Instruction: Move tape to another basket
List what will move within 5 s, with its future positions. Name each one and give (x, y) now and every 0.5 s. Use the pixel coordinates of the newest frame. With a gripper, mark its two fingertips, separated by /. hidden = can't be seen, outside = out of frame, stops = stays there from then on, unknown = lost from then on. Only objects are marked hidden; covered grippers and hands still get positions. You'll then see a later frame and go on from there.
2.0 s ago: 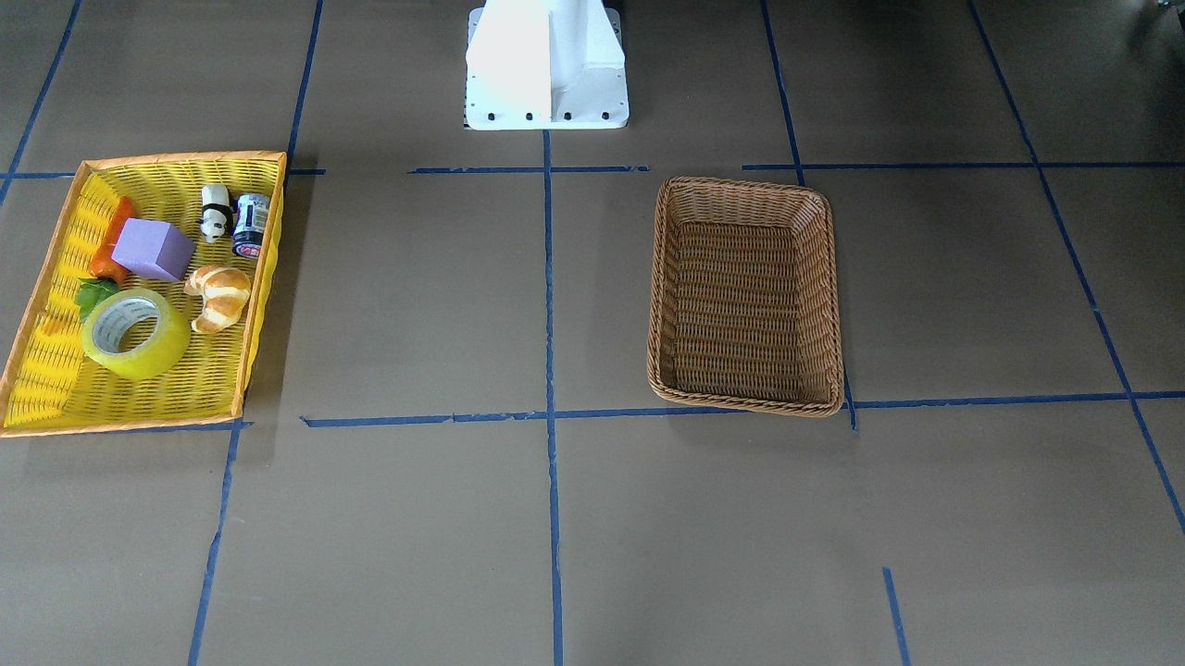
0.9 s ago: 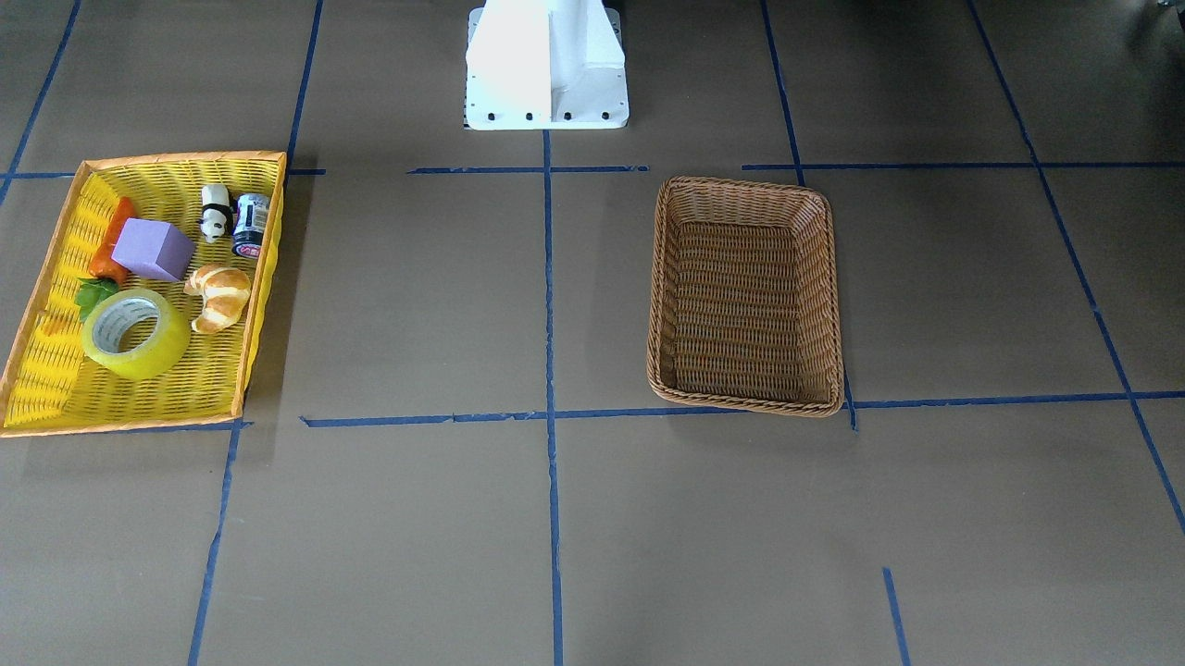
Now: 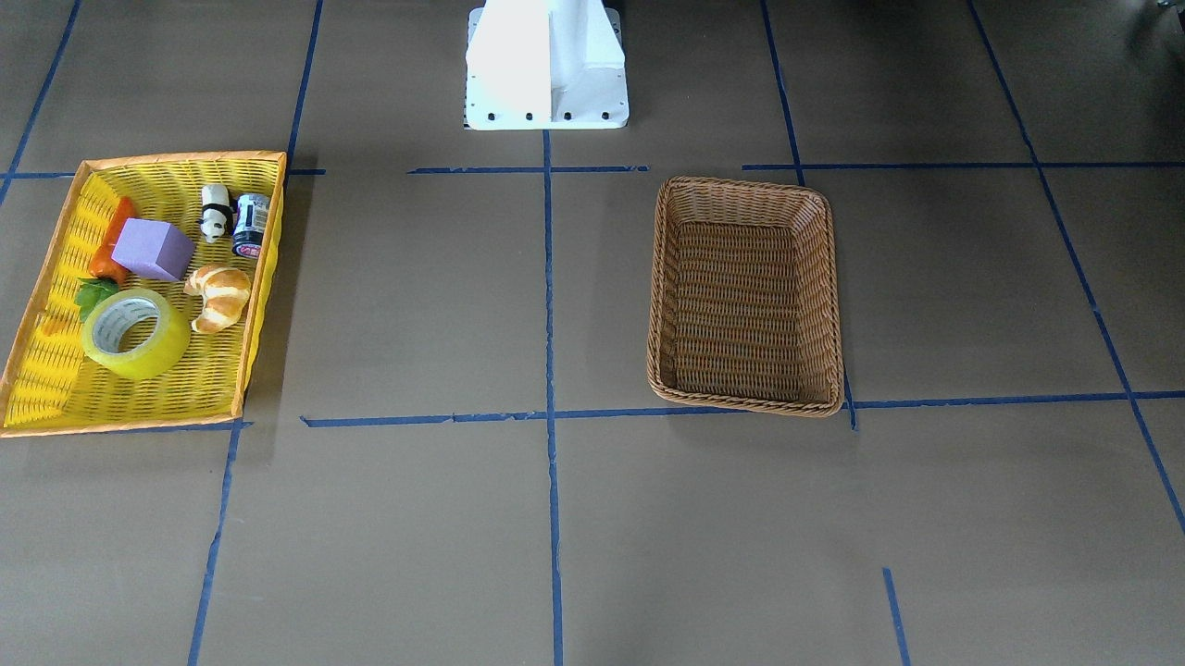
robot's right gripper: outside outside outside (35, 323)/outside (99, 331)/(25, 340) (119, 338)/(47, 343) (127, 337)/(55, 342) (134, 333)/(63, 338) (134, 333)/(65, 337) (125, 338)/(90, 340) (116, 337)/(102, 339)

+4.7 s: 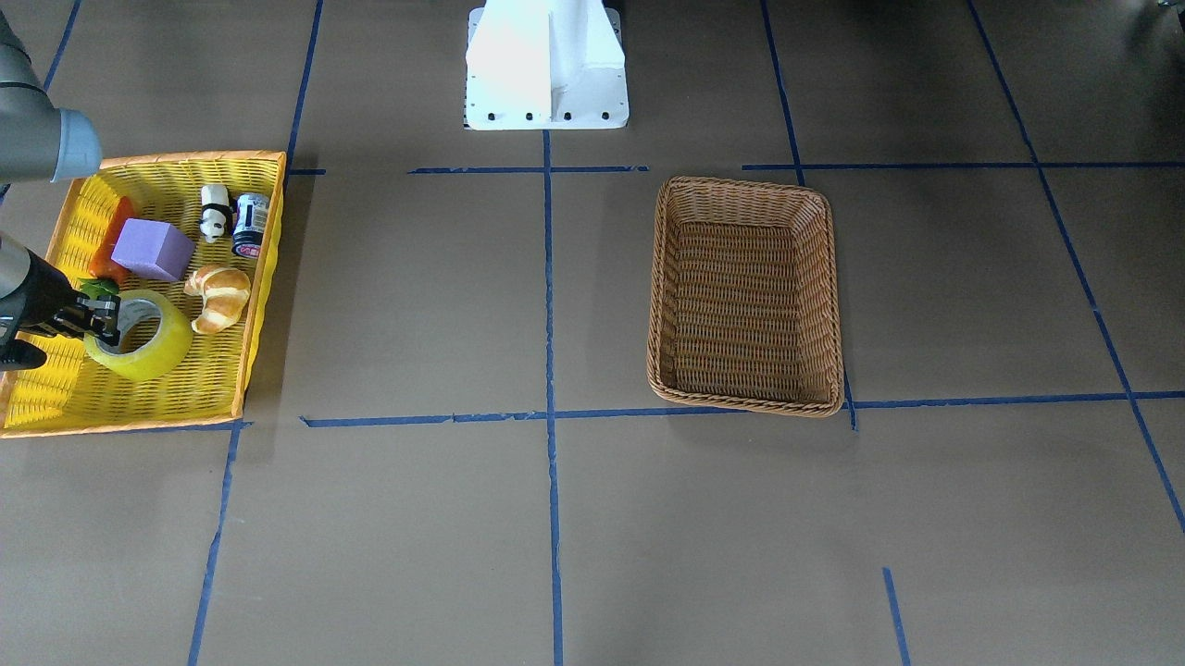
yellow tape roll: (137, 335) (127, 322) (147, 304) (238, 277) (328, 248) (407, 194) (485, 140) (527, 90) (568, 39) (584, 20) (588, 18)
robot's left gripper: outside outside outside outside (1151, 234)/(1099, 216) (1023, 236)/(982, 217) (917, 222)/(887, 198) (808, 172)/(803, 140) (724, 106)/(726, 69) (670, 60)/(670, 21) (621, 32)/outside
robot's right gripper: (117, 339)/(101, 340) (113, 334)/(98, 336) (101, 317)/(86, 319) (176, 291)/(164, 295) (315, 263)/(305, 267) (423, 217)/(415, 222) (482, 162)/(477, 169) (537, 105)/(533, 113) (568, 52)/(563, 62) (577, 33)/(571, 43) (580, 34)/(574, 44)

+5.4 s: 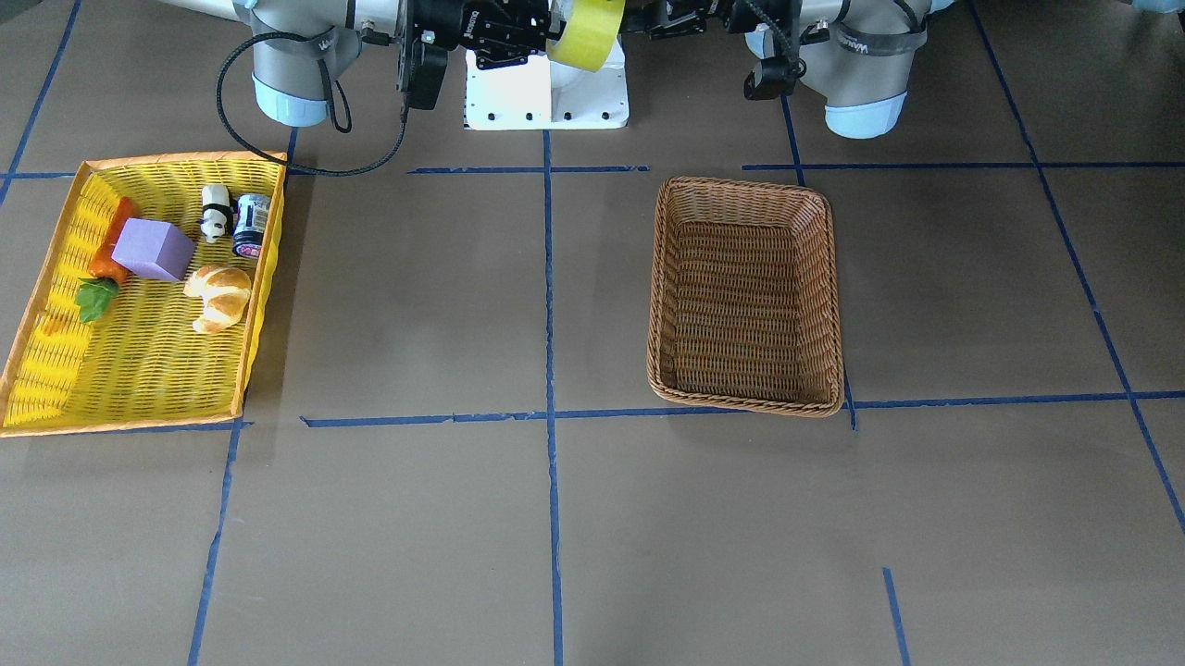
yellow tape roll: (589, 20) (589, 22) (589, 21) (588, 19) (587, 18) (609, 30) (658, 60) (693, 108) (712, 176) (732, 244) (745, 280)
robot's left gripper: (605, 24)/outside (597, 21)/outside (590, 16)/outside (581, 11)/outside (577, 6)/outside outside (653, 28)/(654, 20) (673, 121)/(668, 114) (700, 194)/(690, 190) (704, 245)/(692, 243) (728, 277)/(715, 275)
robot's right gripper: (580, 37)/(574, 47) (581, 37)/(575, 48) (581, 37)/(575, 47) (581, 36)/(575, 46) (584, 19)/(562, 59) (581, 14)/(554, 63) (570, 32)/(541, 79) (500, 127)/(456, 164) (404, 235)/(340, 260) (288, 281)/(205, 298) (178, 280)/(88, 300)

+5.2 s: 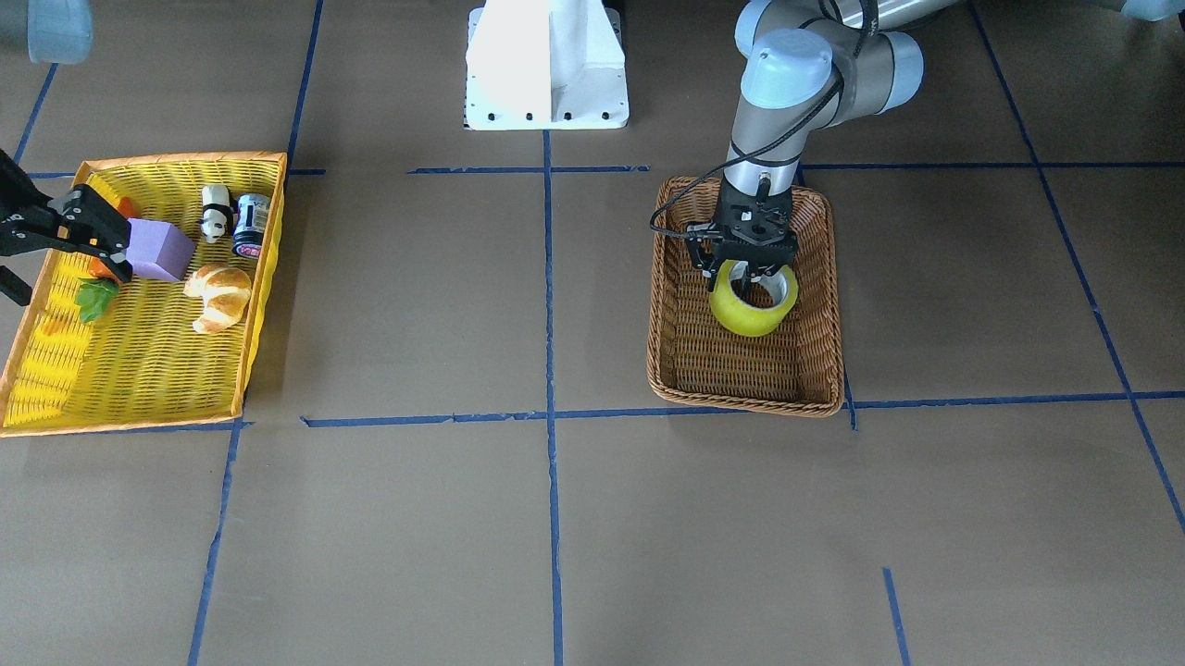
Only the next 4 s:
robot's left gripper: (738, 292)/(717, 290) (782, 290)/(715, 283) (901, 282)/(825, 267) (1101, 264)/(1024, 247) outside/(1183, 249) outside outside stops
robot's right gripper: (127, 277)/(34, 299) (52, 278)/outside outside outside outside outside stops

